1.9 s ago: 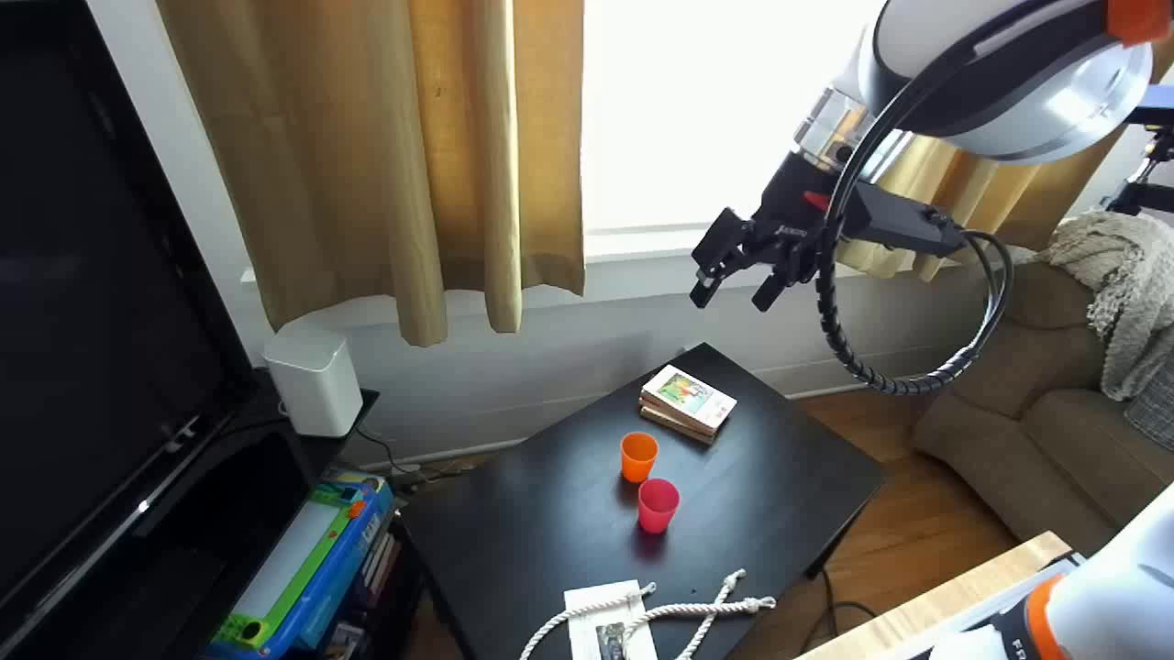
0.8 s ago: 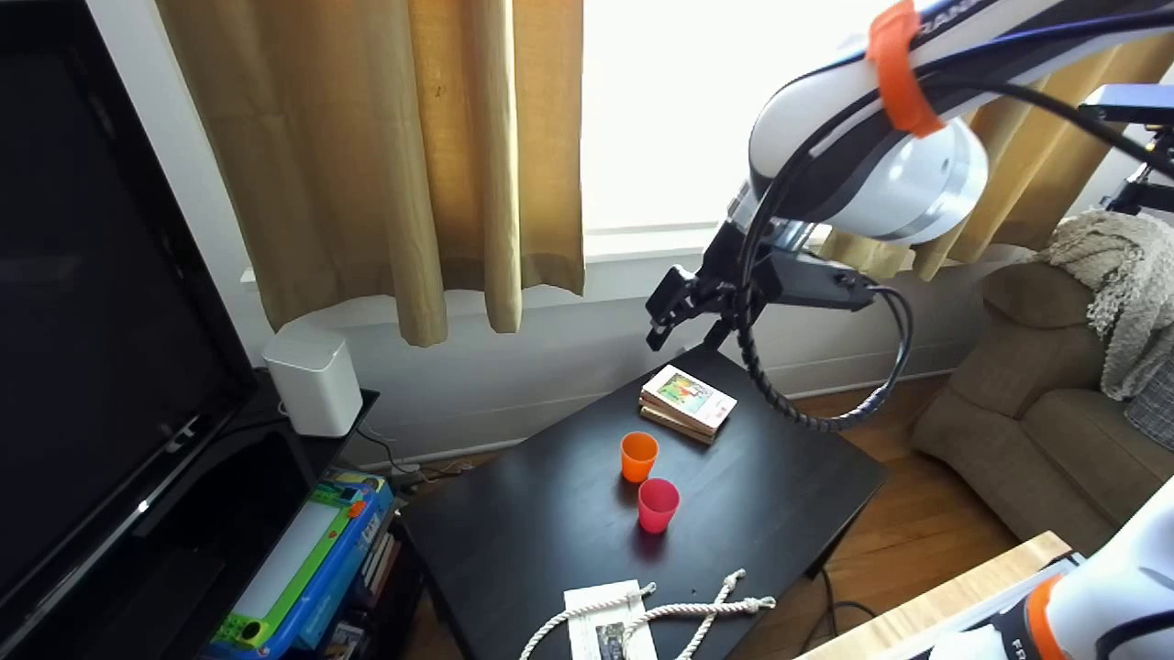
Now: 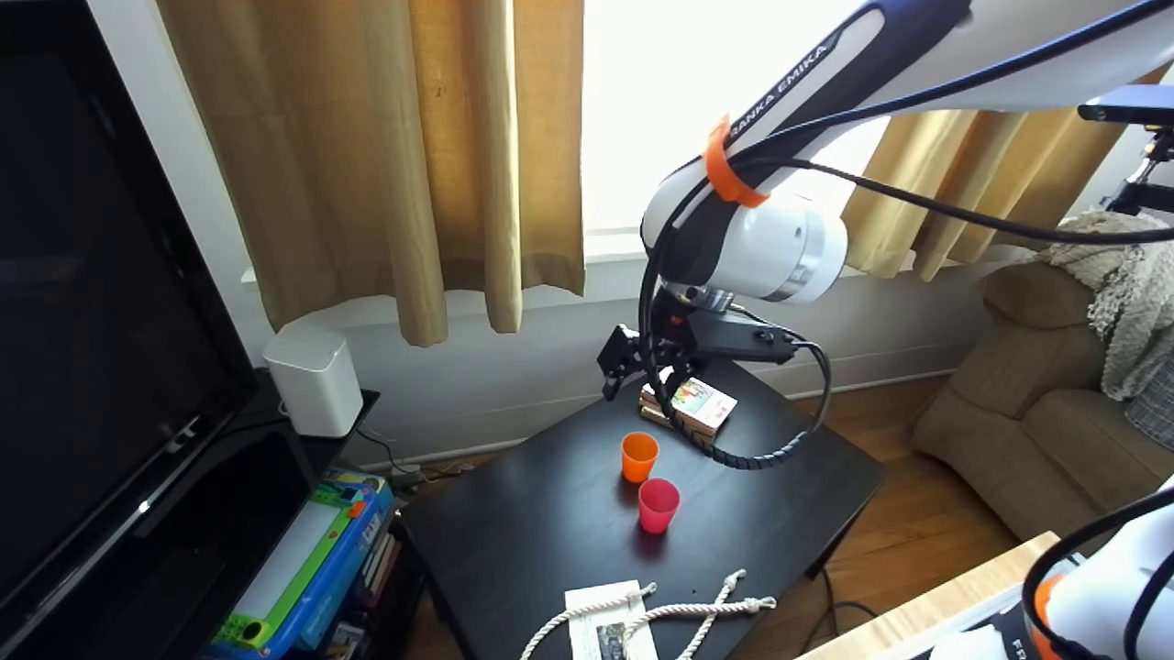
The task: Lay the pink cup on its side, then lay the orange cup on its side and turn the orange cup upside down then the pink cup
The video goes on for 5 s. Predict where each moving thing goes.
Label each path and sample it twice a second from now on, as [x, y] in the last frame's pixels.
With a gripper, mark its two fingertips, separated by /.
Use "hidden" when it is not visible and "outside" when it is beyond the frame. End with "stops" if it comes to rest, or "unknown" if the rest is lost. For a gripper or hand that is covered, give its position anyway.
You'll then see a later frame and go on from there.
gripper: [662, 397]/[610, 398] [684, 444]/[632, 454] [705, 470]/[657, 492] [698, 476]/[654, 500] [713, 481]/[668, 503] [710, 486]/[665, 504] [702, 489]/[659, 504] [700, 494]/[668, 504] [686, 498]/[674, 501] [683, 492]/[679, 492] [691, 492]/[689, 493]

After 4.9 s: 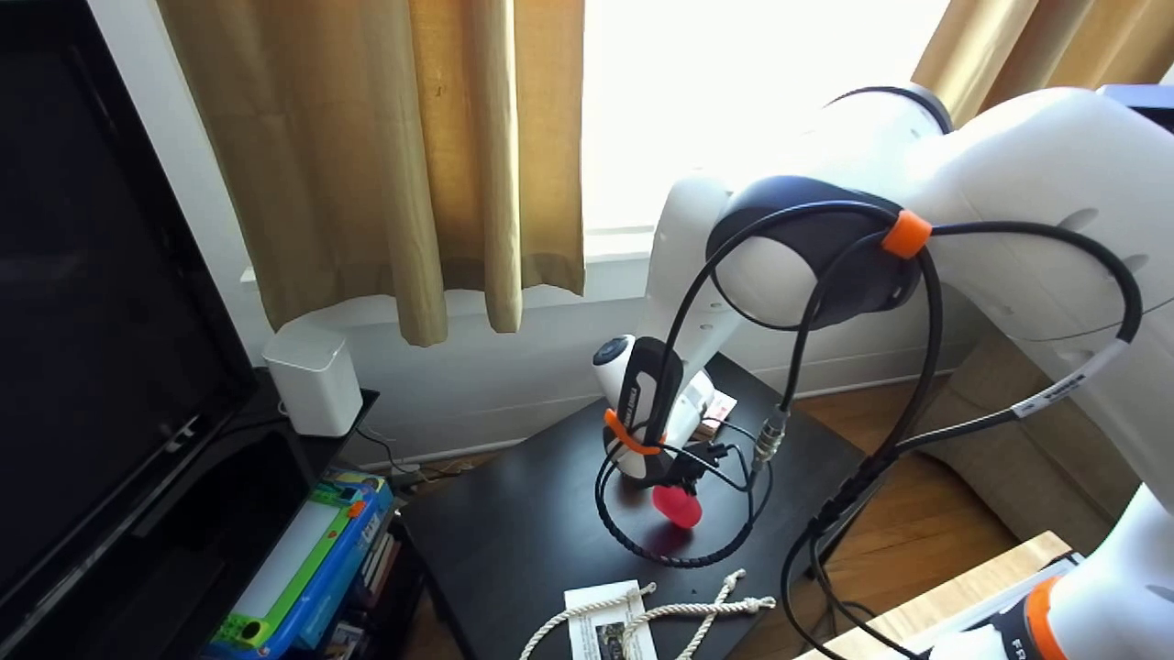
pink cup: [675, 504] [661, 508] [658, 503] [656, 497] stops
gripper: [692, 490]/[690, 491] [683, 493]/[667, 499] [683, 489]/[645, 505] [679, 486]/[639, 502] [670, 481]/[629, 495] [666, 455]/[622, 464] [682, 443]/[637, 450] [693, 437]/[650, 445] [692, 436]/[651, 443] [675, 444]/[638, 449] [656, 452]/[643, 454]

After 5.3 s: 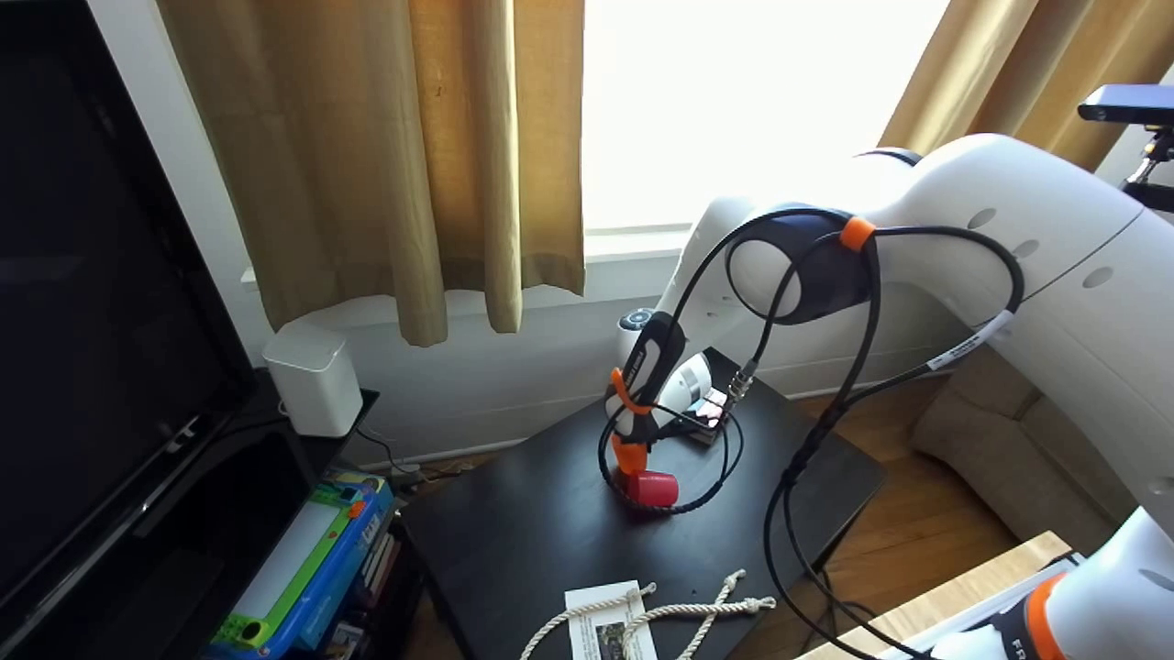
pink cup: [653, 490] [662, 505] [666, 512] [661, 501] stops
orange cup: [631, 453] [643, 461] stops
gripper: [648, 449]/[645, 449] [662, 456]/[660, 457] [670, 454]/[668, 455] [669, 449]/[667, 452] [668, 445]/[656, 457] [670, 436]/[642, 463] [672, 433]/[642, 460] [667, 424]/[635, 449] [660, 426]/[623, 442] [661, 430]/[621, 434] [673, 442]/[635, 431]

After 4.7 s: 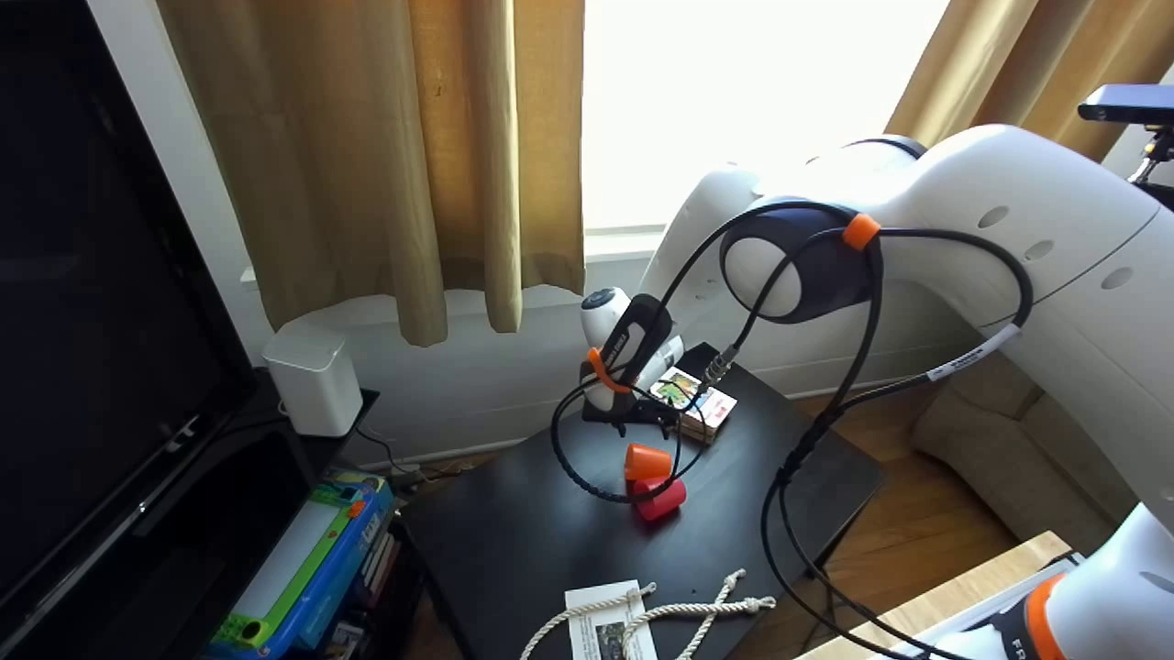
gripper: [665, 435]/[626, 434] [679, 448]/[644, 434] [687, 454]/[654, 435] [680, 452]/[653, 429] [673, 461]/[650, 435] [669, 469]/[648, 443] [663, 474]/[643, 447] [665, 474]/[645, 448] [667, 473]/[649, 448] [666, 468]/[652, 449] [671, 447]/[658, 428]

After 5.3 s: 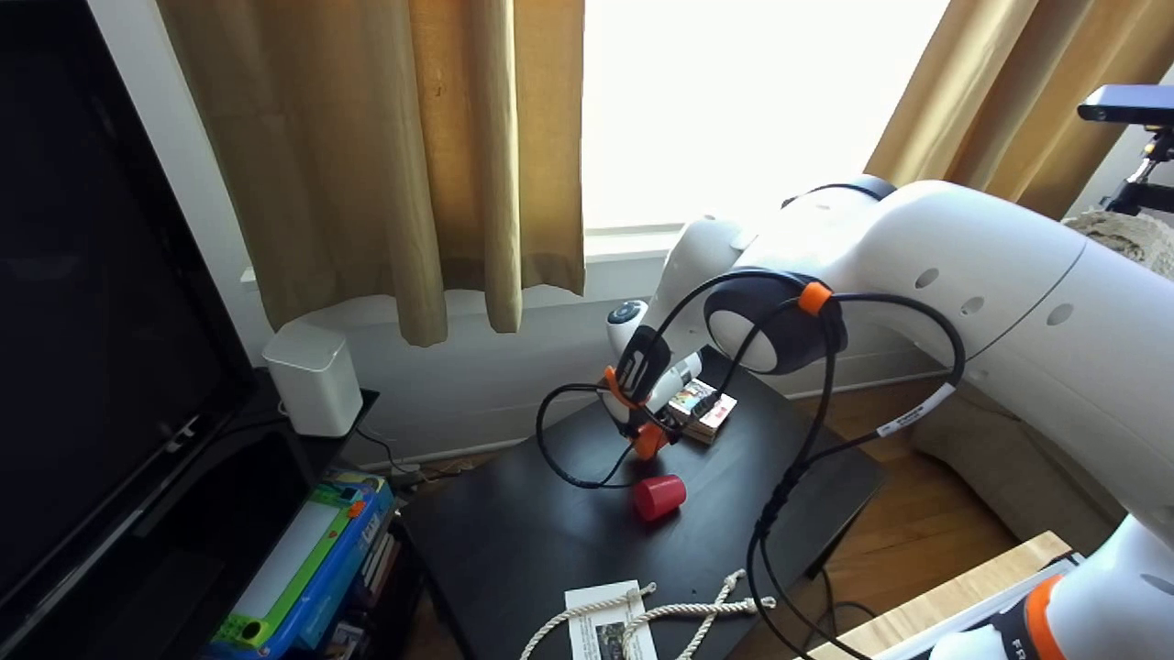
gripper: [674, 441]/[660, 422] [682, 434]/[668, 415] [685, 425]/[671, 406] [690, 412]/[675, 394] [694, 410]/[677, 392] [692, 407]/[673, 391] [698, 408]/[678, 393] [700, 411]/[677, 393] [696, 412]/[669, 390] [691, 410]/[666, 389] [688, 405]/[663, 387]

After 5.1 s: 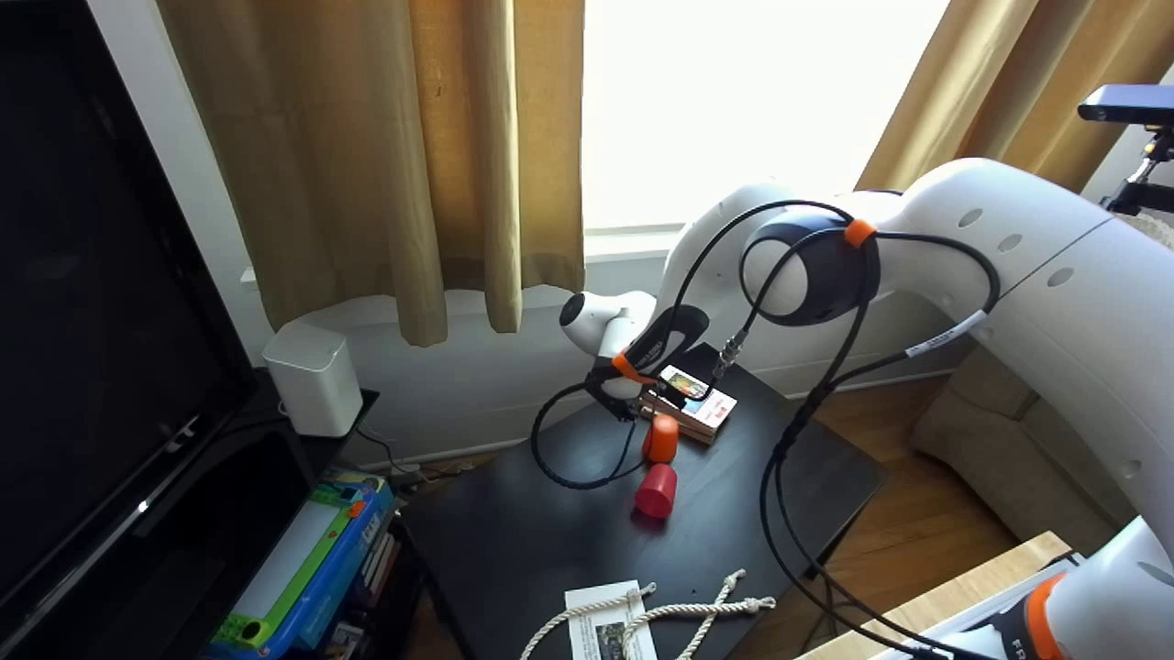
pink cup: [657, 491] [659, 492] [660, 493] [659, 491] [660, 493] [660, 493] [660, 493] [657, 489] [643, 477] [635, 462] [635, 451]
gripper: [683, 403]/[658, 386] [674, 416]/[644, 400] [681, 446]/[644, 432] [695, 465]/[654, 456] [694, 474]/[653, 463] [693, 477]/[652, 467] [688, 480]/[648, 469] [679, 482]/[652, 474] [665, 474]/[639, 464] [655, 450]/[631, 439] [661, 442]/[641, 429]

